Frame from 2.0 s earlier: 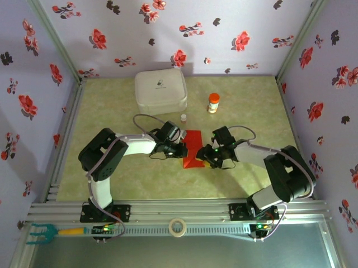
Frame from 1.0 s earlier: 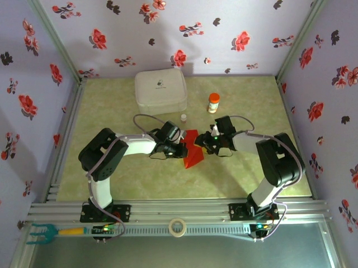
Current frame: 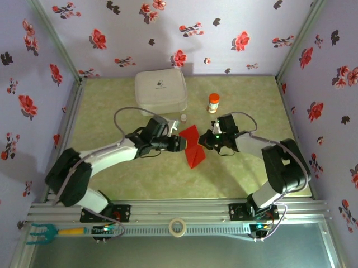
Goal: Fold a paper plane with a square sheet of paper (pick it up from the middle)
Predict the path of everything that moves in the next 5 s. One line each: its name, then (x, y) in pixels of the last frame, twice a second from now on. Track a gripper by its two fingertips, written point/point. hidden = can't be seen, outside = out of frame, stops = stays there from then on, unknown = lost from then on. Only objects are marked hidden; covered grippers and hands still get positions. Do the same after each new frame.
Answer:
red folded paper: (192, 146) (199, 145) (206, 146) (210, 144) (204, 147) (196, 153) stops
robot's left gripper: (180, 143)/(186, 144) (154, 134)/(169, 138) (138, 136)/(157, 139) (127, 141)/(147, 141) (112, 144)/(134, 140) (111, 146)/(131, 140) (144, 145)/(156, 142) (171, 152)/(181, 150) (178, 155)/(187, 151) stops
robot's right gripper: (198, 143)/(198, 143) (202, 141)/(203, 141) (208, 143)/(208, 143) (212, 140)/(212, 140) (204, 143)/(205, 143) (181, 155)/(187, 153) (196, 148)/(199, 149) (200, 157)/(200, 157) stops

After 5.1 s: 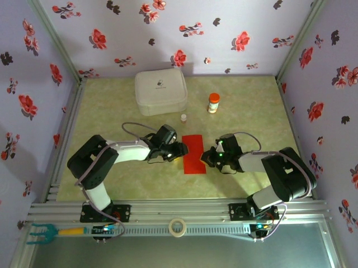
red folded paper: (194, 154) (194, 154) (194, 154) (188, 151) (184, 151) (184, 151) (184, 151) (184, 151) (183, 154) (184, 157) (185, 160)
robot's left gripper: (181, 156)/(187, 153) (182, 157)/(188, 155) (184, 157)/(187, 155) (180, 153)/(180, 153) (177, 153)/(177, 152) (177, 153)/(177, 153) (177, 153)/(177, 153) (177, 153)/(177, 153) (162, 149)/(169, 145) (163, 145)/(167, 143) (178, 141)/(180, 140)
robot's right gripper: (201, 159)/(201, 159) (201, 159)/(201, 159) (201, 159)/(201, 159) (196, 157)/(201, 160) (182, 169)/(189, 162) (179, 171)/(185, 162) (180, 166)/(182, 162) (182, 164)/(182, 164) (182, 165)/(182, 165) (175, 168)/(175, 168) (180, 169)/(181, 169)

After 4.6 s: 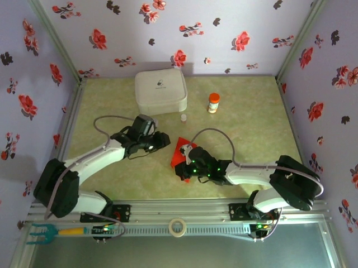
robot's left gripper: (165, 144)/(169, 142) (181, 141)/(184, 140) (186, 151)/(188, 150) (186, 151)/(188, 150) (186, 151)/(188, 150) (186, 151)/(188, 150) (186, 151)/(188, 151) (186, 151)/(188, 151) (186, 151)/(188, 151) (186, 151)/(188, 150) (181, 140)/(184, 139)
robot's right gripper: (175, 168)/(175, 168) (181, 168)/(181, 168) (182, 167)/(183, 167) (190, 166)/(191, 166) (192, 163)/(192, 163) stops

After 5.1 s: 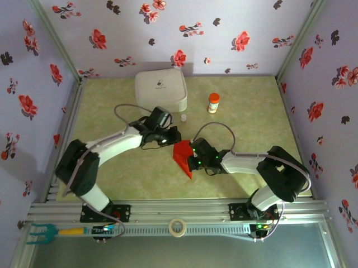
robot's left gripper: (180, 140)/(181, 140) (181, 156)/(182, 156) (183, 158)/(183, 158) (183, 160)/(183, 160) stops
robot's right gripper: (190, 162)/(190, 162) (190, 161)/(190, 161) (190, 162)/(190, 161) (190, 162)/(190, 161) (190, 162)/(190, 161) (189, 161)/(193, 160) (184, 165)/(184, 165) (181, 169)/(181, 169) (183, 172)/(184, 172) (185, 173)/(185, 173) (182, 173)/(182, 173)

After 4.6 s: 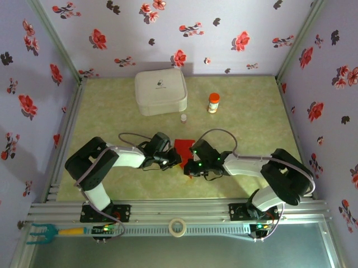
robot's left gripper: (182, 162)/(182, 162) (182, 162)/(182, 162) (182, 162)/(182, 162) (182, 162)/(182, 162) (182, 162)/(182, 162) (181, 161)/(181, 161) (180, 161)/(181, 161) (180, 161)/(180, 160) (184, 159)/(184, 158) (180, 159)/(180, 159) (174, 155)/(175, 155)

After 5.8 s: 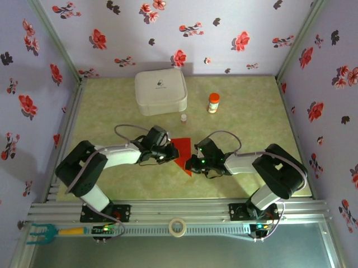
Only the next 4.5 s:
robot's left gripper: (179, 156)/(179, 156) (179, 160)/(179, 160) (179, 160)/(179, 160) (179, 160)/(179, 160) (179, 160)/(179, 160) (177, 161)/(178, 161) (164, 154)/(170, 150) (153, 153)/(160, 148) (157, 153)/(163, 148) (159, 154)/(164, 149)
robot's right gripper: (186, 168)/(186, 168) (183, 165)/(183, 165) (183, 168)/(183, 168) (191, 175)/(192, 175) (187, 168)/(187, 168) (197, 170)/(199, 171) (196, 159)/(203, 162) (186, 157)/(192, 159) (182, 157)/(187, 158) (183, 157)/(187, 158)

